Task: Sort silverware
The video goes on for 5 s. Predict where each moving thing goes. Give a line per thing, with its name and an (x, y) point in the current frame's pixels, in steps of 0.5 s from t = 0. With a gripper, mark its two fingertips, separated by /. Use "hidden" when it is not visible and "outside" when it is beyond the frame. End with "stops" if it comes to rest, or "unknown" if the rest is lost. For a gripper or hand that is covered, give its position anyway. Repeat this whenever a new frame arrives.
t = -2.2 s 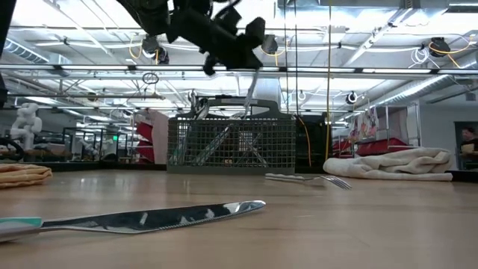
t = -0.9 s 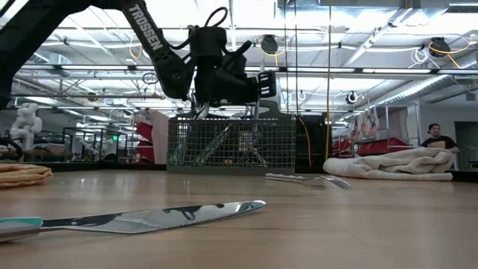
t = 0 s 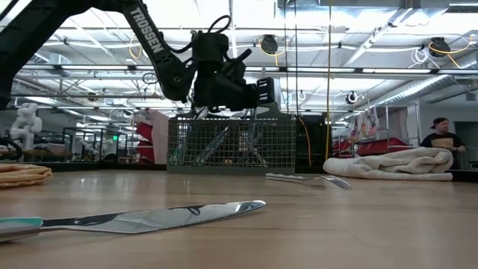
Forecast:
table knife with teal handle: (256, 110) (261, 122) (264, 124) stops
silver fork: (308, 180) (308, 180) (308, 180) (308, 180) (308, 180) (308, 180) (308, 180) (308, 180) (303, 143) (297, 97) (281, 58)
robot's left gripper: (257, 102)/(260, 101) (263, 99)/(271, 98) (260, 74)/(269, 73) (232, 25)/(232, 10) (174, 38)/(168, 17) (116, 63)/(101, 44) (83, 68)/(63, 49) (79, 69)/(58, 50) (94, 71)/(77, 57) (97, 72)/(80, 58) (99, 72)/(84, 59)
robot's right gripper: outside outside outside outside outside (326, 67)/(340, 69) (299, 147)/(313, 149) (309, 161)/(321, 161) (323, 195)/(332, 195) (317, 152)/(319, 153) (296, 51)/(297, 51)

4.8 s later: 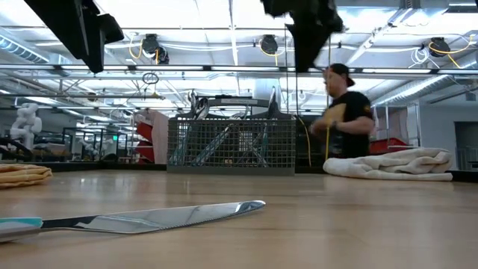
silver fork: (293, 69) (264, 42) (256, 65) (240, 87) (234, 103) (227, 114) (222, 129) (220, 137) stops
robot's left gripper: (98, 72)/(82, 59) (105, 74)/(94, 62) (113, 76)/(105, 67) (124, 75)/(119, 68) (126, 75)/(121, 69) (133, 74)/(129, 70) (132, 75)/(129, 70) (139, 51)/(138, 22) (10, 25)/outside outside outside
robot's right gripper: (301, 77)/(302, 77) (281, 42)/(280, 40) (269, 57)/(267, 55) (252, 77)/(250, 75) (245, 96)/(243, 94) (243, 108)/(232, 101) (247, 82)/(237, 69) (282, 14)/(288, 5) (304, 8)/(308, 4) (305, 1)/outside (305, 1)/outside

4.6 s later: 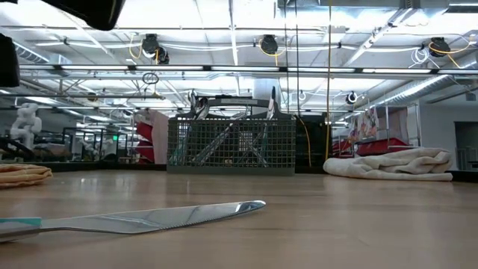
table knife with teal handle: (108, 222) (108, 222) (108, 222) (130, 227) (153, 232) (175, 238) (175, 238) (175, 238) (135, 226) (125, 192) (134, 176)
robot's left gripper: outside outside outside outside outside (163, 199)/(163, 199) (172, 137)/(177, 133) (263, 105)/(263, 104) outside (165, 202)/(165, 202) (161, 129)/(164, 129)
robot's right gripper: (305, 1)/outside (305, 1)/outside (306, 1)/outside (307, 1)/outside (307, 1)/outside outside outside stops

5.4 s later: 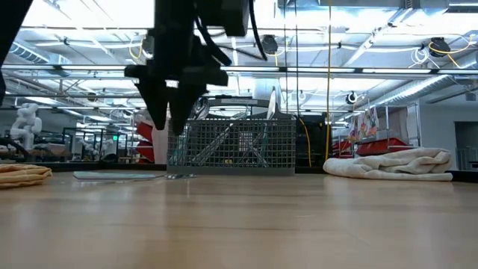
table knife with teal handle: (134, 176) (134, 176) (132, 176) (135, 177) (135, 177) (131, 176) (144, 167) (189, 126) (246, 53) (251, 69) (260, 85)
robot's left gripper: (158, 130)/(174, 135) (122, 161)/(134, 171) (113, 178)/(124, 188) (137, 150)/(151, 154) (135, 175)/(155, 182) (138, 199)/(142, 201) (155, 178)/(156, 178) (197, 127)/(198, 127) (246, 48)/(247, 48) (253, 67)/(254, 67) (263, 81)/(264, 81)

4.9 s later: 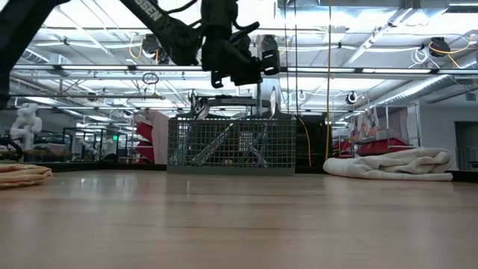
table knife with teal handle: (259, 81) (261, 103) (263, 122) (264, 128) stops
robot's left gripper: (260, 79)/(261, 79) (261, 103)/(262, 103) (261, 109)/(270, 108) (267, 47)/(278, 40) outside outside outside (111, 6)/outside (112, 38)/(96, 17) (83, 11)/outside (95, 43)/(71, 23)
robot's right gripper: outside outside outside outside outside outside/(408, 2) outside outside outside outside outside

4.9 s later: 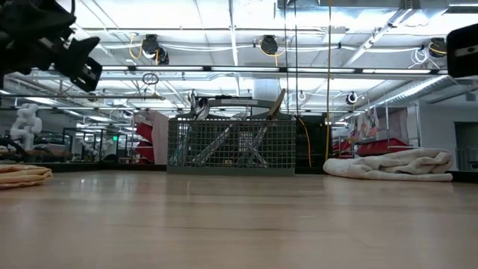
robot's left gripper: (97, 39)/(73, 19) (90, 38)/(63, 18) (114, 60)/(95, 46) (135, 81)/(130, 72) stops
robot's right gripper: outside (423, 32)/(398, 38) (404, 67)/(381, 71) (401, 68)/(379, 74) stops

